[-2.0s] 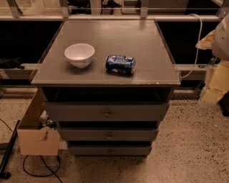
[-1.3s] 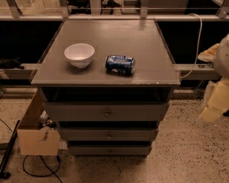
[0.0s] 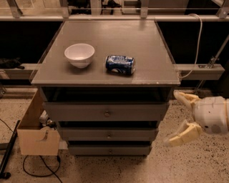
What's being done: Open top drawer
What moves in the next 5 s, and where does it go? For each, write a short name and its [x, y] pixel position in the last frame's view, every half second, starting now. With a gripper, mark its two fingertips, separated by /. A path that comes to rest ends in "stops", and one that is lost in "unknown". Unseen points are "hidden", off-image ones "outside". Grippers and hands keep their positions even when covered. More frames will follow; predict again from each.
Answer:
robot gripper: [174, 93]/[165, 143] [172, 92]/[160, 142] [169, 91]/[156, 140] [163, 90]/[148, 138] [172, 91]/[159, 143] [166, 93]/[152, 143] [160, 93]/[146, 142] [154, 94]/[141, 139] [147, 94]/[136, 136] [145, 93]/[134, 135] [142, 93]/[132, 133]

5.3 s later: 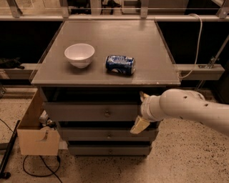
robot gripper: [141, 92]/[131, 132] [138, 91]/[128, 129] [135, 90]/[126, 127] [135, 92]/[127, 123] [132, 97]/[127, 115] [132, 98]/[129, 112] [133, 100]/[130, 111] [134, 102]/[131, 112] [133, 104]/[131, 113] [133, 103]/[130, 117] [134, 103]/[129, 120]

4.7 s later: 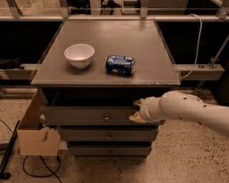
robot gripper: [133, 103]/[130, 118] [134, 103]/[129, 121] [134, 103]/[129, 121] [134, 104]/[129, 120] [133, 104]/[129, 119] [137, 94]/[129, 127] [138, 90]/[128, 129] [135, 98]/[128, 121] [134, 102]/[129, 117] [134, 103]/[130, 116] [135, 104]/[131, 117]

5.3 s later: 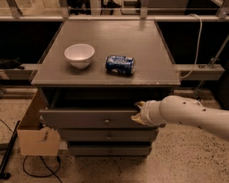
robot gripper: [135, 104]/[131, 117] [137, 102]/[131, 124] [139, 100]/[130, 130] [140, 100]/[130, 133] [140, 104]/[133, 129] [141, 107]/[135, 124] [138, 114]/[136, 123] [138, 114]/[136, 123] [138, 114]/[136, 123] [139, 112]/[133, 133] [140, 110]/[131, 140]

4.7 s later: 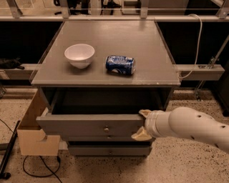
robot gripper: [139, 112]/[132, 137] [140, 110]/[131, 141] [141, 108]/[130, 146] [142, 105]/[131, 147] [144, 100]/[135, 142] [141, 102]/[132, 143] [141, 103]/[130, 140] [138, 109]/[131, 137] [136, 115]/[132, 134] [135, 116]/[132, 134] [135, 119]/[132, 137]

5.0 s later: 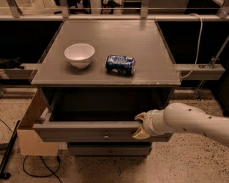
gray top drawer: [104, 118] [104, 118] [104, 118] [104, 118] [104, 118] [104, 118] [104, 121] [103, 124] stops
robot gripper: [135, 119]/[132, 137] [135, 119]/[132, 137] [135, 120]/[132, 138] [137, 116]/[132, 140] [139, 113]/[132, 142] [139, 113]/[133, 143] [137, 124]/[135, 142] [138, 129]/[135, 146] stops

